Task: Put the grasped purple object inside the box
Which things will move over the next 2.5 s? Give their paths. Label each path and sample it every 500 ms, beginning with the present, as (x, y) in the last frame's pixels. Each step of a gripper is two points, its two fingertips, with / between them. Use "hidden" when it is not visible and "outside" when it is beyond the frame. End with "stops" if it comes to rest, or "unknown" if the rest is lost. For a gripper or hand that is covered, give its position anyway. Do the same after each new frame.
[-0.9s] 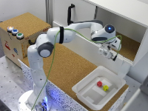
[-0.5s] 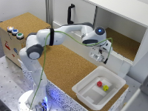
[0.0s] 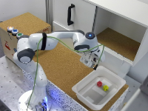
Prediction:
purple object: (94, 61) hidden (95, 75) (98, 77) (100, 79) hidden
gripper: (97, 59)/(94, 57) (95, 67)/(93, 65) (97, 72)/(95, 71) (101, 74)/(98, 73) (103, 75)/(100, 74) (106, 76)/(102, 73)

